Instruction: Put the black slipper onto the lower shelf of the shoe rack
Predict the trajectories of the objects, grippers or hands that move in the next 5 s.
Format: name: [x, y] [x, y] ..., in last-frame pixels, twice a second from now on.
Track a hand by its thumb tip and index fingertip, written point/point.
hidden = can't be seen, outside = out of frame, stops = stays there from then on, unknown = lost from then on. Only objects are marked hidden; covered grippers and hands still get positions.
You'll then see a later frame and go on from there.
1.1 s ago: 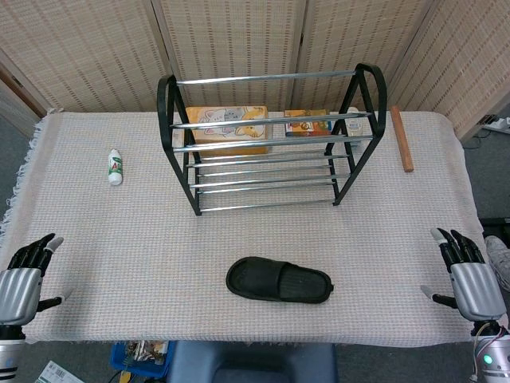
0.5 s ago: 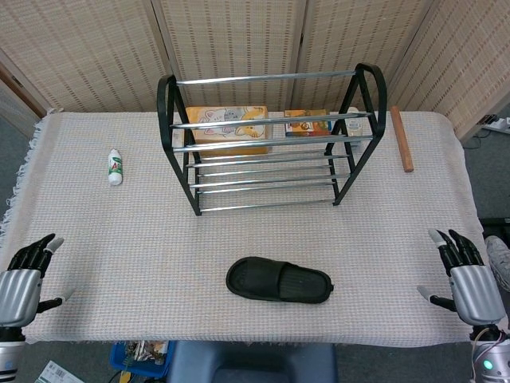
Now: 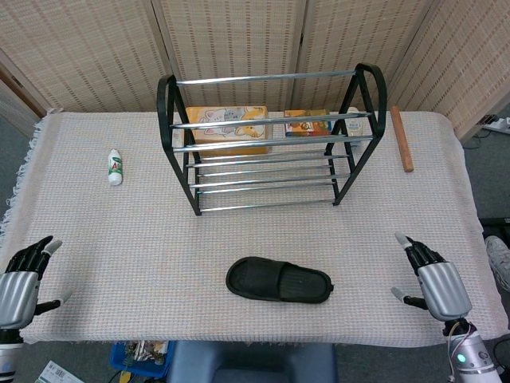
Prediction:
black slipper: [279, 280] [279, 280] [279, 280] [279, 280] [278, 279] [274, 273] [280, 257] [293, 223] [286, 202] [267, 190] [261, 187]
left robot hand: [70, 294]/[62, 242] [68, 295]/[59, 244] [65, 295]/[57, 245] [64, 296]/[56, 247] [62, 297]/[54, 249] [61, 297]/[54, 251] [62, 298]/[55, 253] [64, 297]/[58, 253] [61, 299]/[55, 254] [55, 301]/[50, 256] [56, 301]/[51, 256]
right robot hand: [391, 289]/[395, 234] [349, 300]/[342, 246] [323, 309]/[308, 255] [313, 307]/[298, 255] [308, 304]/[295, 257] [303, 296]/[296, 266] [309, 282]/[308, 261] [319, 252]/[321, 232] [307, 229]/[311, 209] [287, 216]/[291, 194] [284, 215]/[289, 182]

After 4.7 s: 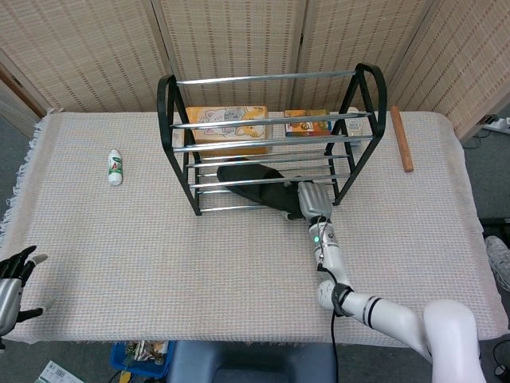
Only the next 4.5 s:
black slipper: [262, 186] [261, 187] [260, 188] [258, 188] [252, 188] [245, 188] [241, 188] stops
right robot hand: [281, 212]/[285, 186] [285, 216]/[291, 179] [292, 221]/[297, 179] [294, 227]/[296, 188] [285, 238]/[283, 193] [273, 250]/[265, 201] [267, 256]/[256, 206] [269, 253]/[258, 204] [260, 256]/[248, 208] [277, 255]/[269, 208]

